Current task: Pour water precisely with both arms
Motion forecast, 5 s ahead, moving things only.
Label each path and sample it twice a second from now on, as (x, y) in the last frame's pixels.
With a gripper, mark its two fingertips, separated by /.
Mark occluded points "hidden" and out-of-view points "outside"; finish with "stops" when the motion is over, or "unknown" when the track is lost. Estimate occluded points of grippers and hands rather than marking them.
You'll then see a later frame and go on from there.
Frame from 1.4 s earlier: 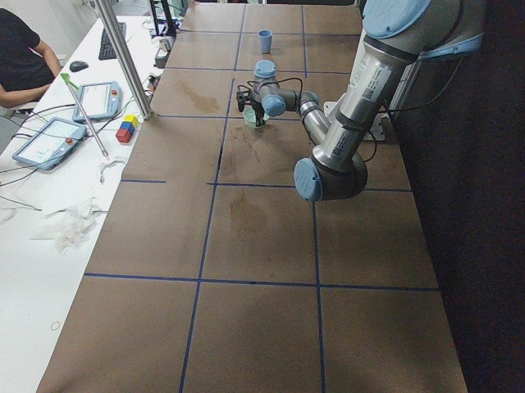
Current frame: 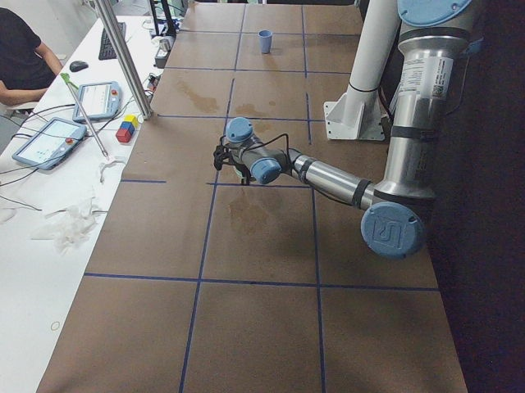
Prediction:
light green bowl: (247, 170) hidden hidden hidden hidden hidden hidden hidden hidden (253, 223) hidden
robot's left gripper: (249, 181)/(249, 180) (244, 207)/(244, 206) (247, 225)/(247, 224) (250, 231)/(250, 231) (251, 234)/(251, 233) (251, 237)/(251, 235) (251, 238)/(252, 234) (246, 240)/(248, 226) (227, 243)/(231, 217) (229, 258)/(236, 232) (240, 272)/(247, 244)
robot's right gripper: outside outside outside outside outside outside outside outside outside (275, 1)/outside (282, 3)/outside

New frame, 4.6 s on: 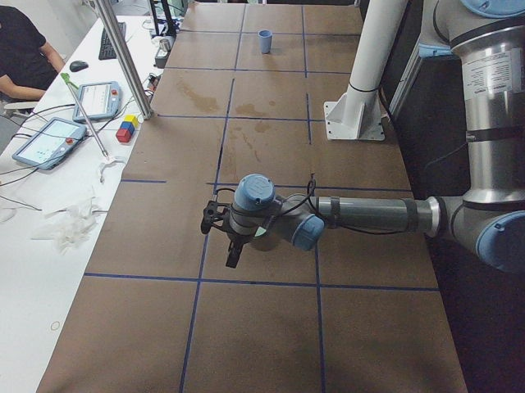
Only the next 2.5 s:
robot's left gripper: (231, 262)/(238, 235) (241, 271)/(247, 243) (246, 268)/(251, 239) (254, 274)/(257, 245) (256, 273)/(259, 244) (258, 274)/(262, 245)

